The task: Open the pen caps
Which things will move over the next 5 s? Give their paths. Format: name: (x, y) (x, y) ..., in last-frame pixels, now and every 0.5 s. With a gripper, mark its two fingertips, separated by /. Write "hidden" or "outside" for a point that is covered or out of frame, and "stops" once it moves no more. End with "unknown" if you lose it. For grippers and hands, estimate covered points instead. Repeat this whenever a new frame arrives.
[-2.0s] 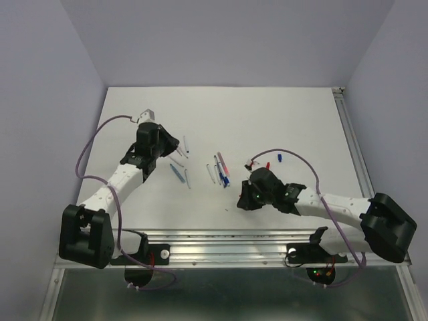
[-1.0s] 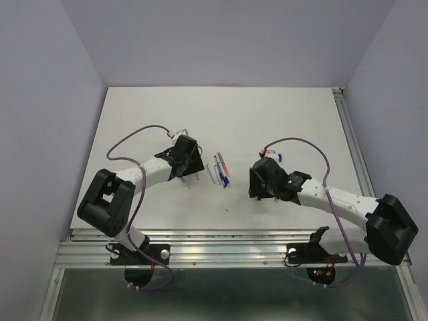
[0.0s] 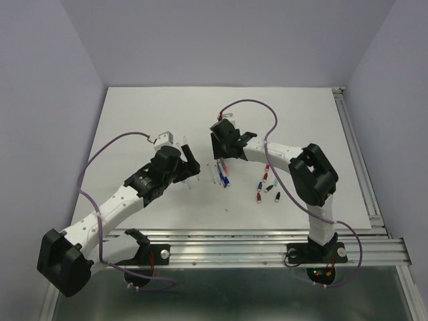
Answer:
pink highlighter pen: (223, 163) (227, 164) (230, 165) (233, 162) (229, 160) (227, 159) (222, 155) (238, 131) (266, 150) (278, 163) (274, 166)
translucent pink cap: (227, 172) (229, 171) (232, 173) (235, 171) (230, 170) hidden hidden hidden hidden hidden (255, 189)
robot's left gripper: (178, 172)/(198, 165) (177, 172)/(197, 165) (177, 173)/(197, 166) (194, 168)/(211, 165) (216, 175)/(231, 176) (227, 169)/(234, 170) (226, 167)/(229, 167) (237, 192)/(239, 192) (249, 183)/(251, 184) (247, 188)/(257, 189) (226, 168)/(246, 169)
robot's right gripper: (219, 153)/(232, 150) (222, 154)/(228, 153) (225, 155)/(227, 155) (231, 146)/(232, 146) (228, 148)/(229, 149) (226, 146)/(227, 146) (223, 140)/(224, 140) (240, 104)/(242, 105) (275, 140)/(276, 140) (285, 149)/(286, 149) (276, 150)/(277, 150)

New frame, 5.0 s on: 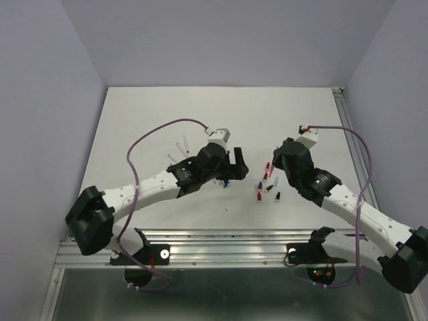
pink highlighter pen: (274, 166) (233, 178) (204, 172) (205, 173) (207, 173) (205, 174) (207, 173) (207, 173) hidden hidden hidden
robot's left gripper: (225, 168)/(246, 169) (173, 171)/(193, 163) (169, 173)/(189, 164) (169, 174)/(189, 165) (170, 174)/(190, 165) (171, 173)/(191, 165) (171, 173)/(191, 165) (179, 172)/(198, 166) (205, 175)/(222, 175) (214, 179)/(223, 180) (219, 178)/(219, 178)
robot's right gripper: (276, 150)/(277, 150) (227, 166)/(228, 166) (198, 162)/(199, 162) (192, 166)/(206, 161) (202, 152)/(221, 148) (214, 154)/(223, 152) (217, 155)/(217, 155) (220, 151)/(220, 151) (218, 147)/(218, 147) (218, 140)/(218, 140) (213, 143)/(219, 144)

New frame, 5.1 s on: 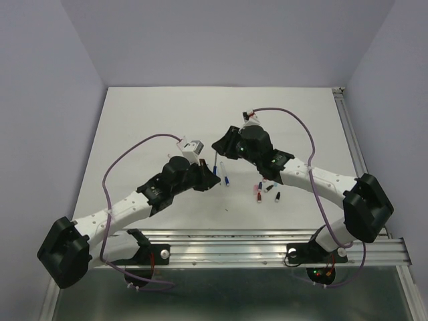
ballpoint pen with blue grip: (215, 164) (218, 162) (261, 123) (266, 155) (273, 170) (272, 169) (259, 174) (223, 183) (204, 178) (202, 175) (204, 174)
slim clear cap with blue clip: hidden hidden (219, 195) hidden hidden (253, 194) stops
robot's left gripper: (218, 178)/(219, 178) (220, 177)/(222, 178) (221, 198)/(222, 198) (233, 187)/(235, 187) (246, 192)/(250, 193) (242, 193)/(257, 196) (216, 165)/(236, 165) (176, 176)/(195, 168) (174, 175)/(193, 167) (175, 175)/(195, 167) (177, 173)/(196, 166)
robot's right gripper: (213, 144)/(217, 145) (219, 142)/(219, 142) (269, 108)/(270, 108) (269, 138)/(270, 138) (276, 153)/(277, 154) (277, 153)/(278, 153) (262, 156)/(263, 157) (209, 167)/(210, 167) (191, 163)/(196, 162) (191, 160)/(211, 155) (216, 161)/(230, 160)

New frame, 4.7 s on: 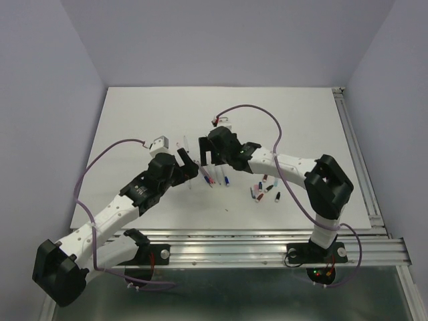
white marker with blue tip: (224, 173) (224, 173) (225, 172) (225, 166) (224, 158) (220, 158) (219, 151) (239, 135) (252, 139) (263, 145) (272, 151)
blue marker cap with white end: (227, 181) (227, 181) (227, 181) (226, 176) (225, 169) hidden hidden (226, 190) (234, 189) (245, 185) (254, 182)
robot's left gripper: (178, 173)/(197, 166) (177, 173)/(196, 166) (177, 174)/(196, 167) (202, 180)/(219, 179) (219, 182)/(234, 184) (223, 176)/(230, 177) (221, 178)/(223, 178) (229, 198)/(231, 198) (238, 182)/(241, 182) (246, 186)/(249, 186) (244, 185)/(257, 186)
robot's right gripper: (202, 158)/(223, 155) (219, 164)/(230, 163) (224, 170)/(226, 170) (230, 160)/(231, 160) (223, 158)/(224, 158) (219, 158)/(220, 158) (216, 152)/(217, 152) (240, 126)/(241, 127) (264, 150)/(265, 151) (270, 149)/(270, 150) (272, 150)/(273, 151)

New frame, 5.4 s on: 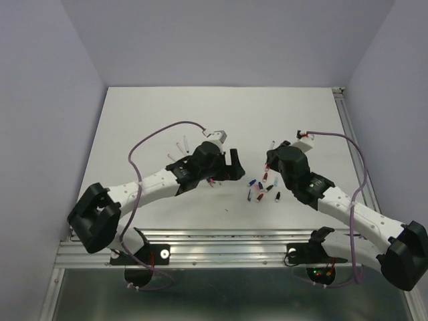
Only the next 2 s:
white marker with blue tip: (270, 151) (230, 166) (219, 166) stops
robot's left gripper: (224, 171)/(243, 172) (174, 173)/(194, 164) (167, 177)/(187, 167) (167, 177)/(187, 167) (162, 174)/(181, 163)
robot's right gripper: (269, 151)/(269, 152) (230, 164)/(231, 164) (217, 165)/(219, 165) (214, 164)/(221, 162) (254, 136)/(275, 144)

